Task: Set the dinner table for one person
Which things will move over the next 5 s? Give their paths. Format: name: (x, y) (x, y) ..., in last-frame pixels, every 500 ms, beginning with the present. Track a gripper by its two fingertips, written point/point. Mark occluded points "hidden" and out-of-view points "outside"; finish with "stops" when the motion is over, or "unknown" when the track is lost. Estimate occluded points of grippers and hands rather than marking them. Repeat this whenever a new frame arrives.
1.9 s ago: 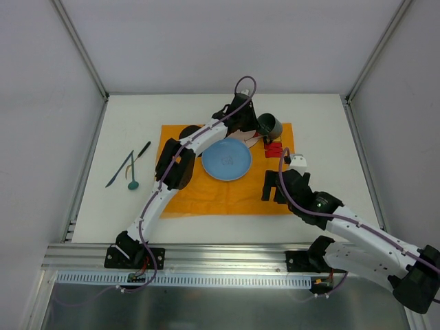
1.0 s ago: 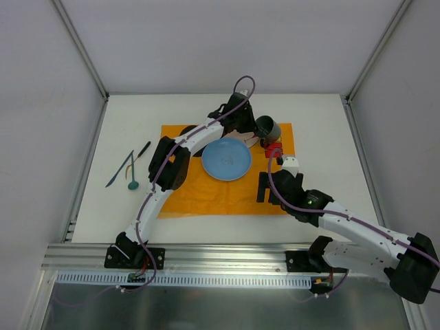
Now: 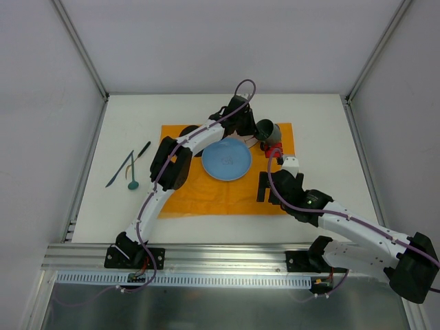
robot's left gripper: (258, 133)/(259, 133) (255, 134)/(266, 132) (252, 134)/(270, 131) (237, 100)/(255, 95) (168, 135)/(190, 128) (125, 160)/(144, 144) (130, 164)/(147, 147) (142, 160)/(155, 141) (142, 156)/(153, 136) (143, 163)/(149, 142) (138, 163)/(138, 142)
robot's right gripper: (260, 190)/(284, 191) (260, 190)/(284, 190) (260, 190)/(284, 191) (257, 183)/(282, 183) (244, 172)/(268, 170) (224, 171)/(247, 166) (222, 172)/(244, 167) (226, 175)/(248, 171) (230, 177)/(251, 173) (231, 179)/(253, 174) (236, 179)/(258, 175)

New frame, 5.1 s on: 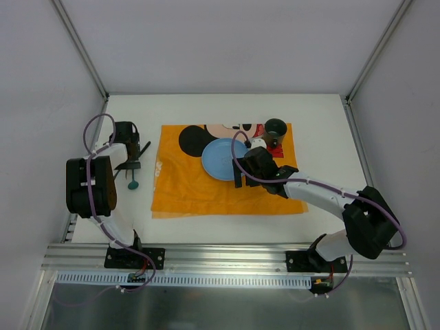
gold fork with dark handle: (137, 159) (137, 146) (139, 139) (138, 141) (156, 131) (177, 120) (229, 137) (261, 151) hidden hidden (262, 172)
robot's left gripper: (138, 162)/(137, 142) (141, 147)/(141, 141) (145, 141)/(145, 139) (143, 143)/(143, 141) (148, 133)/(149, 131) (180, 124)/(182, 123) (232, 144)/(234, 143) (264, 159)/(265, 159) (272, 164)/(274, 164) (274, 170)/(276, 170) (262, 179)/(264, 178)
robot's right gripper: (236, 179)/(258, 175) (238, 176)/(260, 172) (244, 172)/(267, 169) (245, 174)/(268, 172) (246, 175)/(269, 173) (253, 172)/(278, 170) (268, 172)/(294, 172) (274, 173)/(300, 174) (276, 176)/(302, 176) stops

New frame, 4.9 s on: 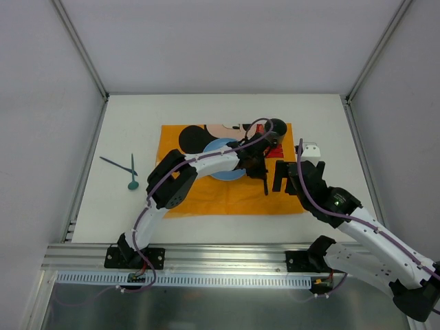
gold fork with dark handle: (265, 173) (250, 169) (211, 170) (209, 166) (221, 170) (217, 170) (188, 166) (183, 168) (183, 168) (184, 167) (188, 164)
robot's left gripper: (265, 178)/(267, 178) (249, 172)/(250, 172) (209, 175)/(211, 175) (209, 172)/(210, 171) (221, 179)/(222, 179) (217, 173)/(218, 173) (187, 169)/(189, 168) (183, 171)/(185, 171) (183, 172)/(185, 171) (183, 172)/(184, 172) (191, 169)/(193, 169)
robot's right gripper: (277, 177)/(303, 177) (274, 176)/(300, 177) (272, 176)/(298, 177) (271, 178)/(296, 178) (270, 182)/(295, 183) (271, 184)/(296, 184) (270, 185)/(295, 185) (267, 186)/(291, 185) stops

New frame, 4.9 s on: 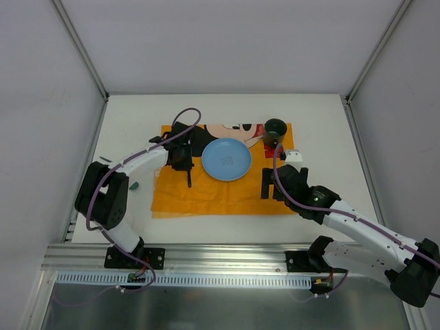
robot's left gripper: (188, 169)/(190, 169) (189, 165)/(190, 165) (183, 164)/(188, 164) (155, 155)/(178, 149) (120, 180)/(137, 162) (129, 183)/(143, 165) (129, 183)/(141, 165) (130, 175)/(138, 163) (124, 175)/(135, 161) (125, 175)/(135, 163) (133, 166)/(134, 165)
robot's right gripper: (264, 186)/(289, 186) (266, 185)/(291, 185) (266, 185)/(291, 185) (265, 184)/(290, 184) (254, 186)/(278, 185) stops

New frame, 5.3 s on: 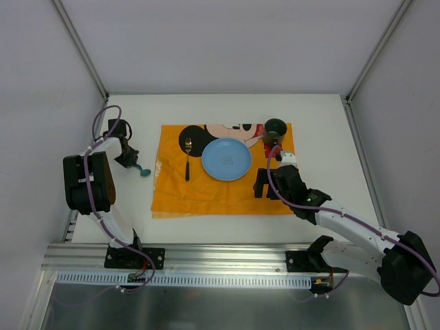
teal spoon: (133, 164) (145, 156) (181, 148) (240, 160) (262, 170) stops
robot's left gripper: (134, 164)/(134, 164) (144, 150)/(144, 150) (187, 135)/(187, 135) (247, 156)/(248, 156) (265, 167)/(266, 167) (263, 170)/(264, 170) (264, 170)/(265, 170) (262, 170)/(265, 169) (253, 165)/(276, 162) (208, 141)/(231, 135) (133, 171)/(146, 153)
robot's right gripper: (254, 186)/(277, 185) (255, 186)/(277, 186) (262, 176)/(285, 176) (273, 170)/(299, 172) (279, 174)/(305, 176) (284, 177)/(310, 179) (284, 177)/(310, 179) (284, 178)/(310, 180) (282, 180)/(307, 183) (274, 179)/(299, 181) (268, 181)/(291, 183)

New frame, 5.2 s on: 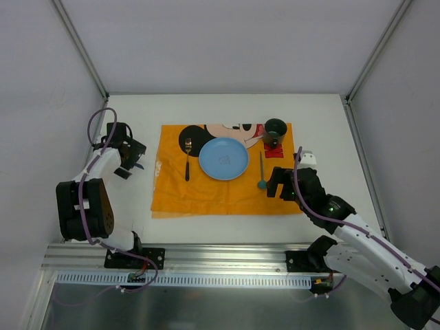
dark blue knife: (124, 161) (124, 161) (125, 160) (127, 158) (128, 156) (130, 157) stops
robot's left gripper: (131, 172)/(143, 153) (126, 167)/(135, 149) (124, 168)/(132, 152) (129, 159)/(130, 157) (131, 157)/(131, 156) (135, 141)/(135, 141) (132, 136)/(135, 132) (127, 157)/(134, 146) (127, 159)/(134, 149) (128, 154)/(134, 147) (131, 153)/(133, 151)
robot's right gripper: (268, 183)/(291, 184) (267, 187)/(290, 188) (267, 186)/(290, 187) (267, 186)/(290, 187) (268, 185)/(291, 186) (268, 186)/(291, 187) (271, 186)/(294, 188) (272, 187)/(296, 188) (272, 186)/(296, 188) (274, 185)/(297, 187) (277, 183)/(300, 185)

